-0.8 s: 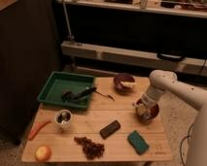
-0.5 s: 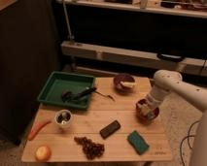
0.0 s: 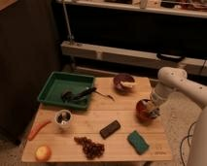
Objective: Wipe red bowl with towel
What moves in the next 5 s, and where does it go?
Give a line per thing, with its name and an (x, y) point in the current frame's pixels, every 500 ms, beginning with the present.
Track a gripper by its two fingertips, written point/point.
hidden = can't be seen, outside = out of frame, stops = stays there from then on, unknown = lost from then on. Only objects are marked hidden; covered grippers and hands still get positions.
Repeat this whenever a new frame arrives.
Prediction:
red bowl: (147, 111) (147, 111) (147, 111) (147, 111) (147, 111) (147, 111) (147, 111) (147, 111) (145, 110) stops
blue-gray towel: (152, 109) (151, 107) (147, 107) (143, 110) (146, 111) (150, 109) (148, 106) (143, 106) (141, 108) (145, 110) (145, 108)
robot's right gripper: (148, 110)/(149, 109) (148, 107)/(148, 106) (142, 107)/(143, 106) (139, 111)/(139, 110) (143, 112)/(144, 112) (148, 110)/(149, 109) (145, 105)/(146, 105) (139, 105)/(140, 104) (136, 109)/(137, 109) (140, 111)/(141, 110) (142, 109)/(143, 108)

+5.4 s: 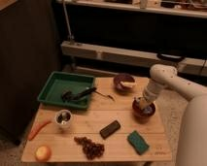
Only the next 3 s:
robot's right gripper: (140, 107)/(141, 106) (137, 106)/(138, 105) (136, 107)/(137, 106) (140, 109)/(141, 109) (143, 109)/(144, 108) (144, 106)/(144, 106) (141, 106)/(142, 105)

